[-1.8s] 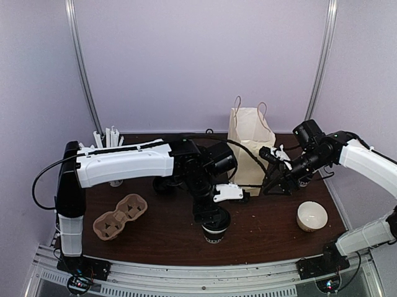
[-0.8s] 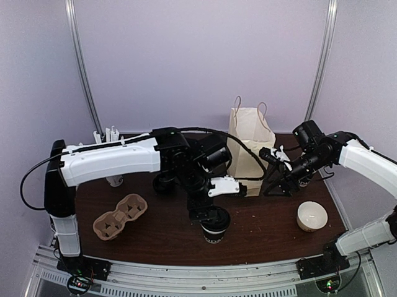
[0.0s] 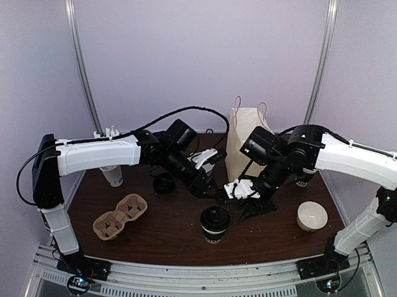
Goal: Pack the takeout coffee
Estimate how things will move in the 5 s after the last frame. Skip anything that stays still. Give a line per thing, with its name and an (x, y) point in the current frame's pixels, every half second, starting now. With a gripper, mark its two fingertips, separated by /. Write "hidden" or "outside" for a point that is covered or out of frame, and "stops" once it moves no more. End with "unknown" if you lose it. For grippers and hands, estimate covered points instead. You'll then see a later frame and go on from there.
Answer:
robot's left gripper: (212, 188)/(220, 197) (210, 205)/(217, 213) (208, 208)/(216, 217) (210, 210)/(217, 218) (211, 210)/(217, 218) (212, 210)/(218, 218) stops
robot's right gripper: (240, 221)/(236, 212) (228, 234)/(224, 228) (222, 233)/(218, 227) (219, 236)/(216, 230) (218, 237)/(215, 232) (212, 235)/(208, 226) (206, 237)/(202, 228) (209, 231)/(205, 221) (207, 234)/(203, 225) (206, 235)/(202, 227) (210, 255)/(207, 248)

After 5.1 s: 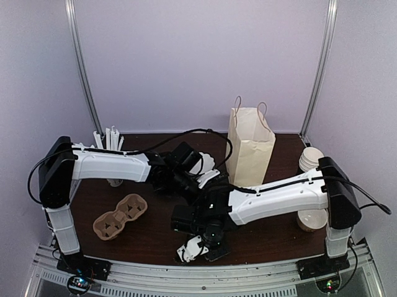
robot's left gripper: (214, 207)/(221, 215) (212, 204)/(221, 215) (205, 184)/(217, 197) (193, 205)/(206, 212) (196, 208)/(208, 213) (203, 198)/(214, 206) (186, 200)/(198, 203) (193, 205)/(203, 206) (194, 206)/(204, 207) (195, 207)/(204, 208) (199, 189)/(210, 193)
robot's right gripper: (212, 255)/(208, 247) (222, 234)/(214, 219) (246, 217)/(239, 198) (231, 222)/(225, 203) (227, 227)/(222, 208) (234, 216)/(231, 198) (233, 220)/(235, 214) (230, 219)/(232, 216) (228, 220)/(231, 218) (228, 221)/(231, 220) (226, 204)/(229, 198)

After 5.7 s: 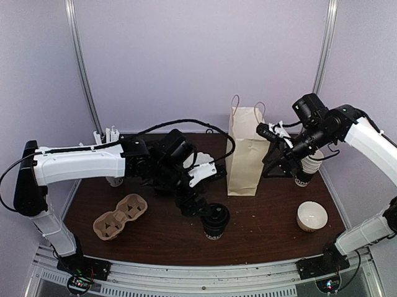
black lidded coffee cup: (215, 221) (215, 222) (216, 223) (215, 223) (215, 223) (215, 223) (215, 223) (215, 223) (214, 223) (207, 213) (192, 192)
robot's left gripper: (205, 193)/(211, 214) (210, 198)/(214, 222) (217, 201)/(220, 225) (216, 200)/(219, 224) (214, 197)/(218, 223) (215, 199)/(218, 225) (216, 200)/(219, 226) (215, 199)/(217, 226) (214, 205)/(217, 230) (210, 201)/(214, 224) (184, 154)/(197, 170)
robot's right gripper: (263, 176)/(264, 163) (272, 170)/(274, 158) (273, 171)/(275, 159) (273, 170)/(275, 158) (272, 171)/(274, 159) (271, 173)/(273, 161) (271, 174)/(273, 163) stops

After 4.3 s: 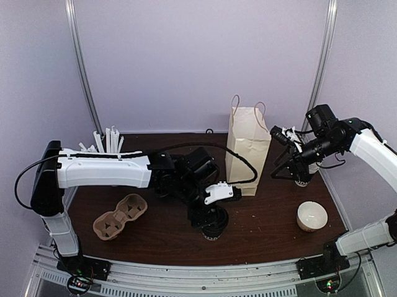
black lidded coffee cup: (213, 222) (194, 194) (192, 191) (194, 190) (195, 191) (195, 191) (196, 188) (191, 181) (185, 168) (184, 171) (179, 158)
robot's left gripper: (214, 204)/(216, 227) (190, 171)/(200, 189) (181, 151)/(195, 166) (187, 164)/(199, 183) (188, 171)/(200, 189) (189, 174)/(200, 191) (190, 171)/(201, 188) (184, 161)/(197, 178) (180, 150)/(194, 164) (178, 154)/(192, 166) (171, 140)/(187, 151)

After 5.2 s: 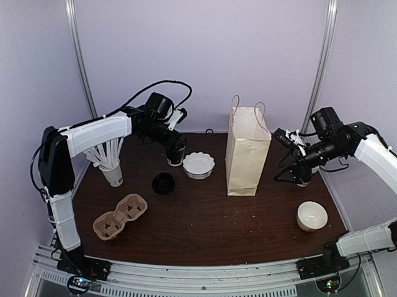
cream paper bag with handles: (247, 150) (247, 150) (247, 150) (247, 150) (247, 150) (247, 150) (247, 151) (246, 148) (249, 147) (253, 147) (247, 167)
robot's left gripper: (167, 136)/(183, 146) (163, 141)/(179, 149) (162, 140)/(181, 148) (158, 124)/(178, 133) (162, 129)/(182, 141) (165, 132)/(185, 145) (164, 131)/(185, 144) (162, 131)/(182, 145) (162, 131)/(183, 145) (156, 137)/(175, 153) (139, 147)/(155, 163)
robot's right gripper: (275, 179)/(277, 167) (275, 179)/(277, 167) (275, 173)/(277, 161) (270, 130)/(279, 121) (259, 124)/(271, 120) (266, 119)/(281, 112) (255, 129)/(270, 121) (259, 126)/(266, 123) (269, 122)/(270, 122) (274, 116)/(274, 116) (269, 133)/(269, 133)

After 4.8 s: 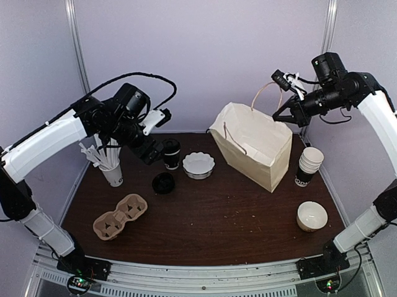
cream paper bag with handles: (254, 145) (238, 198) (232, 201) (232, 202) (233, 199) (240, 194) stops
brown cardboard cup carrier: (120, 217) (120, 217) (120, 217) (120, 217) (124, 216) (135, 212) (138, 210) stops
robot's left gripper: (145, 139)/(163, 156) (121, 169)/(137, 180) (109, 205)/(123, 214) (116, 209)/(128, 216) (136, 204)/(145, 210) (157, 196)/(165, 203) (139, 195)/(146, 206) (133, 201)/(139, 212) (137, 205)/(142, 214) (138, 207)/(142, 213) (140, 174)/(147, 183)
robot's right gripper: (274, 118)/(274, 118) (255, 156)/(255, 156) (247, 163)/(247, 163) (247, 163)/(247, 163) (248, 163)/(248, 163) (261, 156)/(261, 156) stops

